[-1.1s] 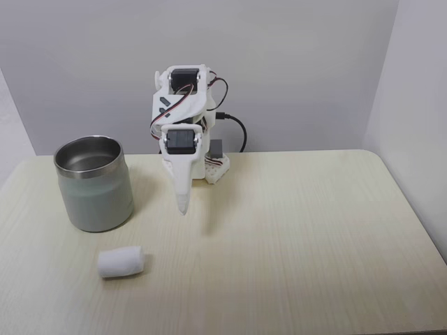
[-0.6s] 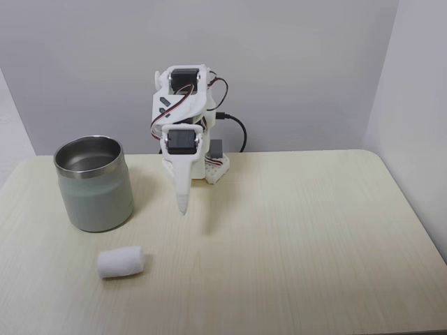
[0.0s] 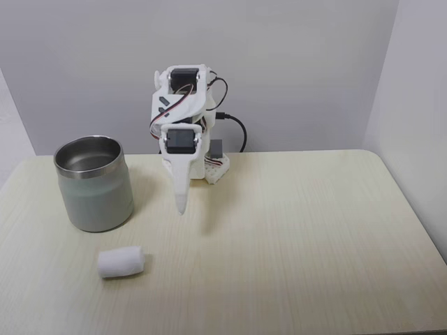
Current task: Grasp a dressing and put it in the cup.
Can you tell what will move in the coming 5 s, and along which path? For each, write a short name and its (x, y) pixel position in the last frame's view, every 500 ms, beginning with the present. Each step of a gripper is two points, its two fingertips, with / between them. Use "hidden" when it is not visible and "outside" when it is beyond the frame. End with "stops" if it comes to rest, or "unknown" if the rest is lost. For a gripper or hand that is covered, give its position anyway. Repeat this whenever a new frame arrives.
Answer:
white gauze roll: (121, 262) (121, 262) (121, 262) (121, 262) (121, 258) (117, 232) (113, 183) (96, 138) (88, 134) (87, 145) hidden
white robot gripper: (182, 214)/(182, 209) (157, 168)/(158, 164) (109, 224)/(113, 216) (111, 273)/(116, 251) (117, 275)/(121, 255) (115, 244)/(118, 231) (111, 194)/(114, 181) (95, 149)/(98, 138) (86, 143)/(91, 134) (84, 155)/(92, 142) (89, 162)/(98, 144)

